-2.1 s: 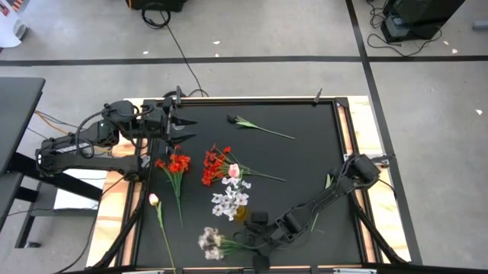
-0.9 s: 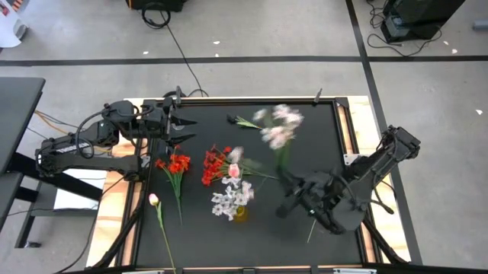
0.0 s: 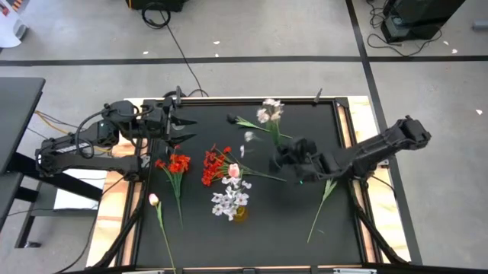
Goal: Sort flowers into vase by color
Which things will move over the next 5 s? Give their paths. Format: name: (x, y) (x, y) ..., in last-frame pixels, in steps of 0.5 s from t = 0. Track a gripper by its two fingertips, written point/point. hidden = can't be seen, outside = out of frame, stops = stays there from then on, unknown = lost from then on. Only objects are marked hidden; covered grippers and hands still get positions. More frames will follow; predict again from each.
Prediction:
pale pink blossom spray: (269, 125) (281, 135) (279, 139) (278, 138) (275, 137) (272, 136) (265, 126) (261, 130) (276, 179) (280, 225) (266, 231)
robot's right gripper: (276, 144)/(277, 143) (286, 150)/(287, 150) (284, 159)/(292, 157) (281, 162)/(292, 155) (276, 158)/(285, 152) (278, 155)/(279, 154) (265, 141)/(266, 141) (264, 148)/(264, 147) (274, 190)/(274, 189) (266, 219)/(265, 218) (251, 225)/(250, 223)

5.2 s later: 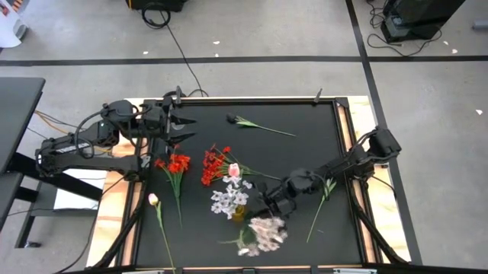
pale pink blossom spray: (260, 233) (249, 229) (246, 227) (242, 221) (241, 219) (241, 217) (242, 213) (239, 217) (226, 227) stops
white blossom spray: (230, 199) (231, 185) (224, 195) (221, 197) (220, 197) (221, 198) (222, 199) (220, 190) stops
robot's right gripper: (246, 222)/(245, 221) (241, 218)/(241, 217) (242, 220)/(241, 219) (242, 220)/(239, 215) (245, 224)/(238, 214) (243, 224)/(239, 214) (242, 221)/(239, 212) (243, 223)/(238, 205) (248, 230)/(241, 211) (253, 227)/(250, 210) (263, 203)/(265, 185)

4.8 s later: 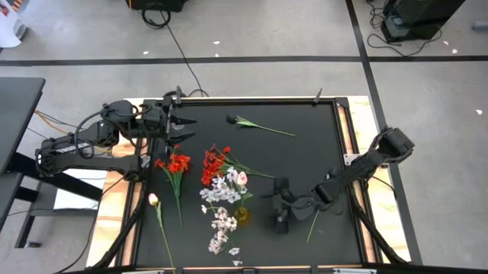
robot's left gripper: (196, 122)/(195, 133) (196, 122)/(195, 133) (194, 116)/(192, 127) (188, 109)/(185, 120) (196, 142)/(198, 146) (175, 158)/(181, 158) (167, 182)/(175, 182) (161, 206)/(169, 208) (152, 219)/(161, 221) (157, 218)/(165, 220) (162, 220)/(163, 220)
robot's right gripper: (258, 215)/(258, 198) (272, 191)/(274, 176) (277, 186)/(279, 174) (271, 171)/(275, 163) (270, 166)/(274, 160) (273, 158)/(278, 154) (276, 159)/(281, 155) (276, 160)/(281, 156) (276, 163)/(281, 159) (276, 165)/(281, 162) (277, 169)/(281, 166)

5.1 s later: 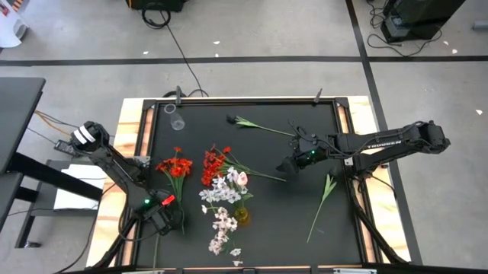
pink tulip: (160, 224) (167, 211) (178, 167) (198, 133) (223, 116) (244, 102) (250, 100) (255, 98) (262, 99) (277, 111) (274, 147)
robot's left gripper: (162, 221)/(162, 221) (164, 216)/(165, 216) (183, 166)/(184, 166) (200, 115)/(200, 115) (233, 104)/(233, 104) (248, 112)/(248, 112) (250, 121)/(250, 122) (249, 120)/(250, 121) (231, 107)/(233, 113) (205, 113)/(206, 120) (203, 125)/(202, 137)
robot's right gripper: (276, 169)/(281, 165) (275, 170)/(280, 167) (274, 175)/(278, 172) (265, 152)/(268, 150) (263, 137)/(264, 130) (251, 129)/(253, 120) (245, 130)/(246, 124) (246, 126)/(246, 126) (262, 104)/(263, 104) (277, 113)/(277, 113) (273, 160)/(273, 160)

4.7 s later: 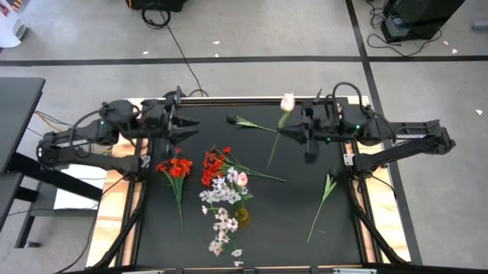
pink tulip: (282, 120) (268, 164) (265, 180) (256, 199) (250, 209) (247, 209) (245, 210) (254, 220) (257, 222) stops
robot's right gripper: (278, 130)/(278, 129) (265, 171)/(265, 170) (262, 189)/(261, 189) (253, 206)/(253, 206) (247, 216)/(247, 216) (247, 214)/(245, 211) (247, 216)/(243, 208) (257, 218)/(252, 210) (281, 209)/(279, 201) (302, 198)/(305, 191) (315, 193)/(323, 191)

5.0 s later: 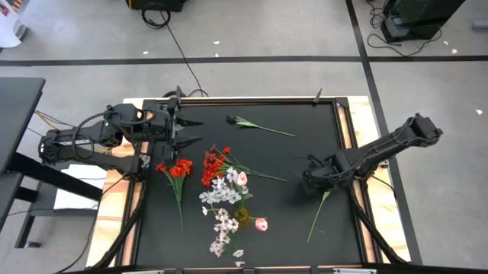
black tulip: (326, 195) (326, 195) (325, 195) (322, 195) (309, 186) (291, 165) (252, 122) (230, 124) (198, 115) (178, 106) (175, 100)
robot's right gripper: (315, 193)/(323, 191) (318, 197)/(327, 197) (322, 200)/(331, 201) (317, 200)/(324, 201) (313, 196)/(314, 196) (290, 172)/(291, 172) (253, 134)/(254, 134) (229, 134)/(229, 133) (196, 122)/(196, 122) (176, 120)/(176, 119) (171, 108)/(171, 108)

